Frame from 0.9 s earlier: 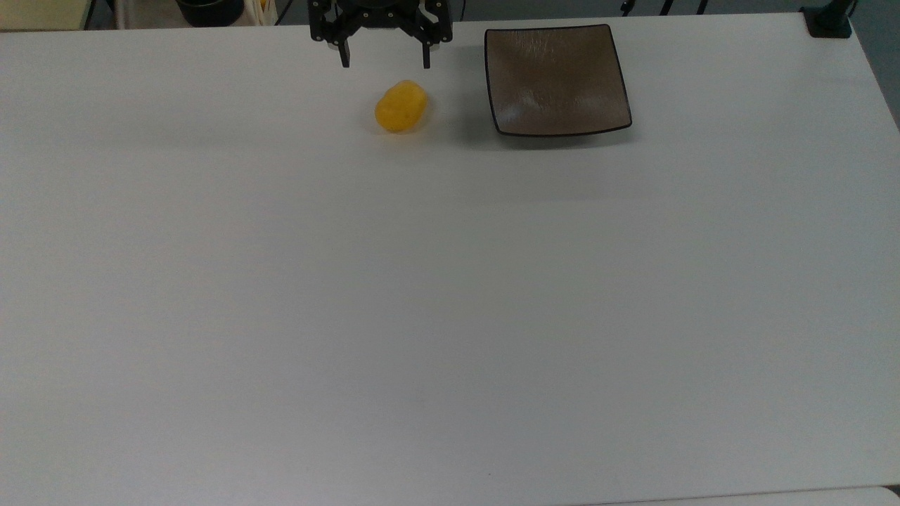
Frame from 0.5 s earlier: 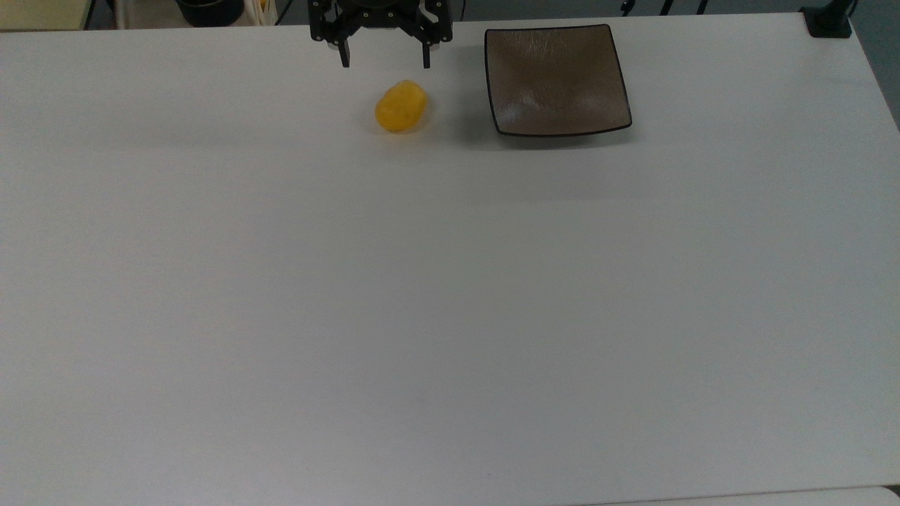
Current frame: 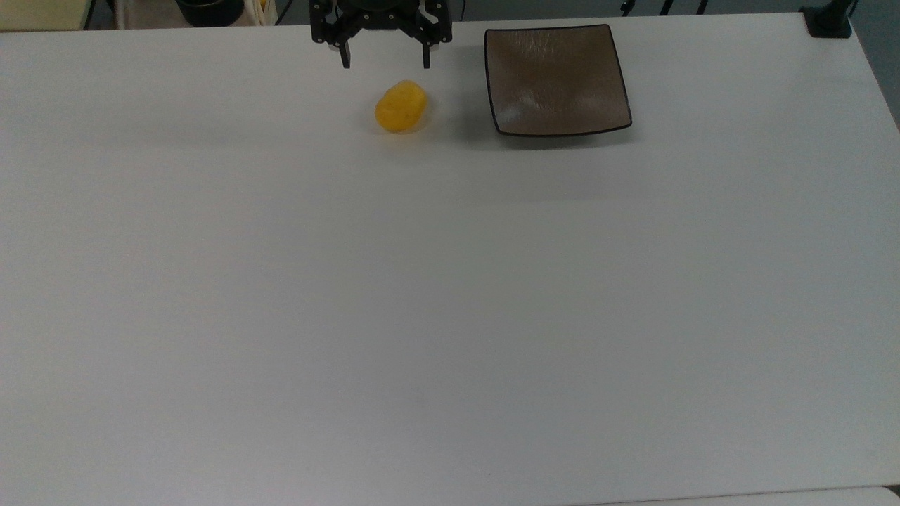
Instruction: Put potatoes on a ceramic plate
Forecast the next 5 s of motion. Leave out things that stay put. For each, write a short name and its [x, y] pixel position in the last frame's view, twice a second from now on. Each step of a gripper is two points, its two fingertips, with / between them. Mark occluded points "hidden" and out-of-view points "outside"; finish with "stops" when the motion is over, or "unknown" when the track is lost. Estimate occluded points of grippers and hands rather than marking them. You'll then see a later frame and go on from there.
yellow potato: [401, 107] [401, 107] [401, 107] [401, 107] [401, 107] [401, 107] [401, 107] [401, 107] [401, 106] [410, 95] [466, 84]
gripper: [350, 62]/[422, 61] [372, 69]/[437, 66] [387, 91]/[441, 107] [390, 92]/[436, 116] [390, 89]/[435, 114] [390, 88]/[435, 113] [395, 90]/[429, 110] [397, 92]/[426, 109] [397, 92]/[427, 109] [399, 79]/[431, 95] [456, 71]/[492, 82]

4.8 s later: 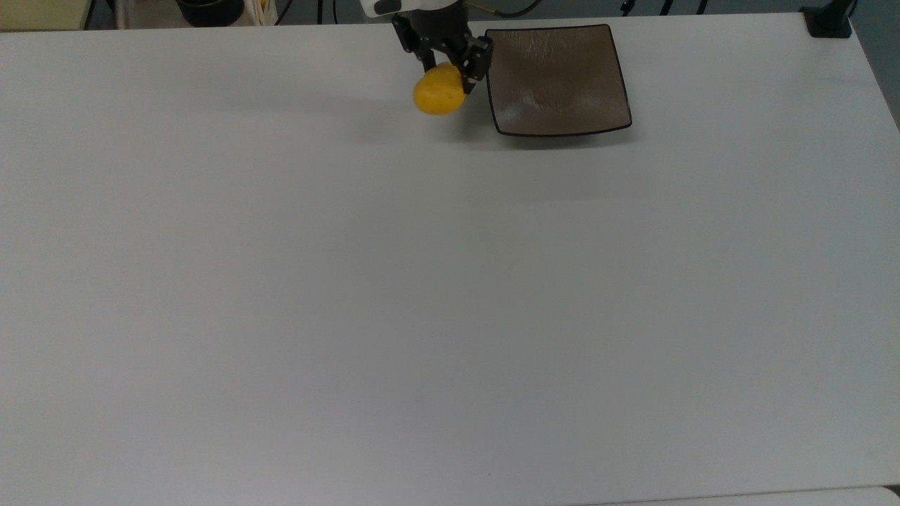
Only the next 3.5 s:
yellow potato: [440, 89] [520, 74] [578, 65] [554, 81] stops
gripper: [433, 75]/[468, 88] [495, 61]/[534, 70] [504, 54]/[555, 63] [497, 40]/[553, 49] [447, 43]/[509, 39] [364, 53]/[432, 52] [316, 56]/[387, 58] [320, 60]/[392, 60]

